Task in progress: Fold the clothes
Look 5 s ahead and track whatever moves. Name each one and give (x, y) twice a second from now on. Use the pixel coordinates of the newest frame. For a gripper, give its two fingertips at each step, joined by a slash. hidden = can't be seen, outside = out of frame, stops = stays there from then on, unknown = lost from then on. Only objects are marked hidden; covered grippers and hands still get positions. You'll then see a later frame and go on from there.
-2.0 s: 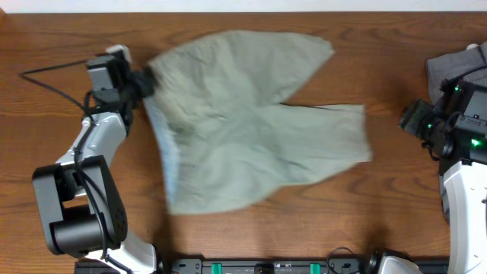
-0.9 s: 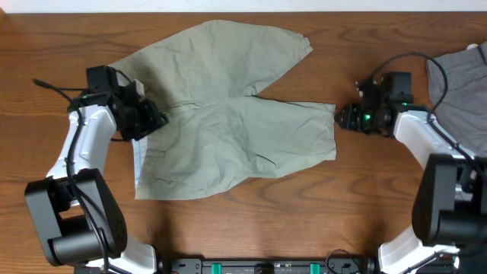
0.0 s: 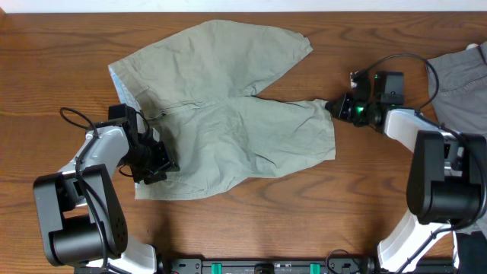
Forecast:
robot's right gripper: (327, 104)/(328, 104) (345, 72)/(345, 72) (332, 99)/(343, 104) (323, 103)/(325, 104) (329, 63)/(330, 63) (327, 58)/(327, 58) (324, 63)/(325, 64) (328, 77)/(337, 84) (330, 127)/(343, 137) (320, 148)/(321, 148) (334, 129)/(338, 130)

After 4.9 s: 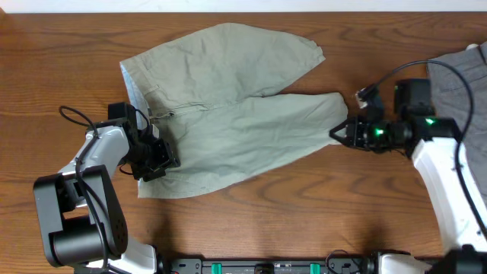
khaki green shorts: (226, 108) (229, 113) (229, 113) (229, 113) (229, 113) (229, 113) (231, 112) (234, 111) (236, 110) (234, 113) (231, 118)
robot's left gripper: (166, 172)/(179, 165) (165, 172)/(179, 164) (165, 172)/(179, 164) (165, 172)/(179, 164) (165, 172)/(179, 164) (165, 172)/(179, 164) (165, 171)/(179, 163) (153, 185)/(177, 170) (161, 209)/(182, 192) (171, 203)/(171, 203) (157, 193)/(158, 193)
robot's right gripper: (332, 132)/(336, 133) (325, 109)/(334, 112) (340, 150)/(352, 158) (334, 165)/(345, 172) (331, 165)/(342, 174) (333, 175)/(344, 183) (337, 170)/(339, 172) (355, 151)/(355, 151) (360, 148)/(360, 148) (360, 148)/(360, 148) (400, 105)/(400, 105)

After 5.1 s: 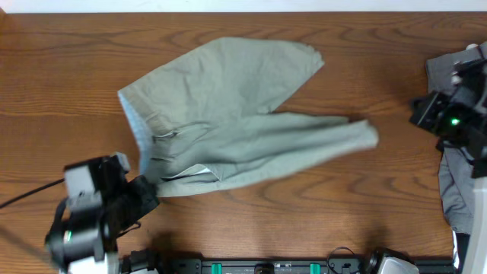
khaki green shorts: (230, 119) (219, 143) (215, 152) (215, 152) (214, 152) (217, 143) (221, 131) (220, 124) (212, 126) stops
robot's left gripper: (152, 190)/(152, 190) (141, 187)/(142, 186) (140, 185)/(141, 184) (140, 183)/(141, 183) (140, 183)/(141, 183) (138, 184)/(139, 183) (142, 191)/(143, 190) (133, 180)/(134, 180) (120, 167)/(120, 166) (104, 175)/(119, 160) (91, 178)/(119, 154)
robot's right gripper: (414, 97)/(414, 97) (404, 110)/(408, 112) (341, 186)/(355, 193) (323, 207)/(337, 213) (321, 207)/(328, 211) (327, 192)/(327, 192) (372, 114)/(372, 114) (325, 55)/(325, 55) (285, 45)/(285, 45) (272, 51)/(278, 50) (300, 60)/(315, 66)

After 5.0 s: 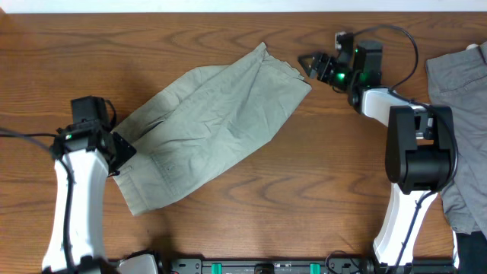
khaki green shorts: (209, 129) (207, 129) (231, 127) (247, 130) stops
robot's left gripper: (91, 178)/(119, 154) (102, 172)/(131, 149) (103, 171)/(132, 148) (118, 158)/(148, 142) (134, 154)/(162, 140) (134, 147)/(160, 135) (134, 147)/(160, 135) (152, 137)/(153, 136) (149, 130)/(150, 130) stops
robot's right gripper: (300, 60)/(315, 66) (288, 85)/(293, 85) (330, 105)/(331, 106) (353, 88)/(369, 92) (319, 75)/(337, 79) (320, 72)/(323, 72) (314, 62)/(314, 62) (311, 70)/(322, 74) (316, 71)/(331, 76) (308, 78)/(313, 79) (317, 71)/(331, 75)

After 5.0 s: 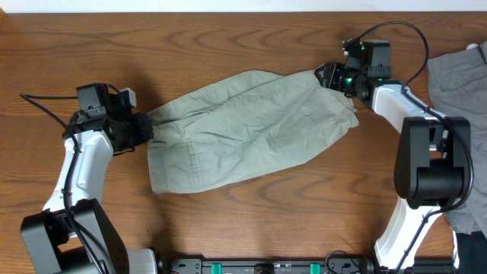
robot's left gripper: (149, 130)/(150, 129) (149, 130)/(150, 129) (149, 129)/(150, 129) (149, 129)/(150, 129) (145, 121)/(146, 121) (146, 123)/(146, 123) (146, 124)/(146, 123) (144, 128)/(145, 128) (143, 129)/(144, 128) (143, 129)/(144, 128) (142, 140)/(149, 137)
robot's right gripper: (317, 71)/(331, 75) (318, 73)/(326, 75) (317, 77)/(324, 78) (317, 73)/(317, 73) (318, 64)/(333, 66) (316, 75)/(323, 77) (316, 73)/(320, 74) (311, 72)/(319, 75) (316, 73)/(325, 78) (315, 74)/(319, 76) (311, 65)/(311, 65)

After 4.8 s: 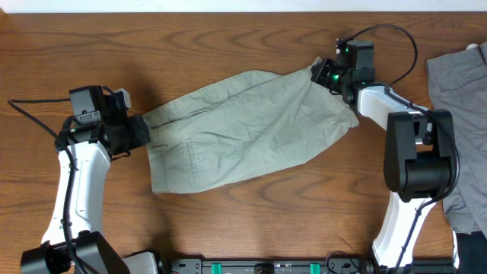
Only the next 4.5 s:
khaki green shorts: (247, 129) (247, 129) (247, 129) (245, 126) (245, 122) (247, 118) (248, 115) (250, 116) stops
robot's left gripper: (144, 132)/(145, 132) (140, 140)/(150, 136) (148, 139)/(152, 138) (151, 137)/(152, 136) (121, 117)/(122, 117) (130, 120)/(130, 119) (160, 116)/(161, 116) (159, 132)/(159, 132) (133, 140)/(134, 140) (164, 113)/(165, 112)
robot's right gripper: (313, 67)/(313, 67) (310, 65)/(310, 65) (309, 65)/(309, 65) (311, 66)/(311, 66) (320, 41)/(320, 41) (311, 51)/(321, 53) (323, 81)/(339, 88) (341, 105)/(343, 106) (361, 133)/(361, 133) (364, 97)/(364, 97)

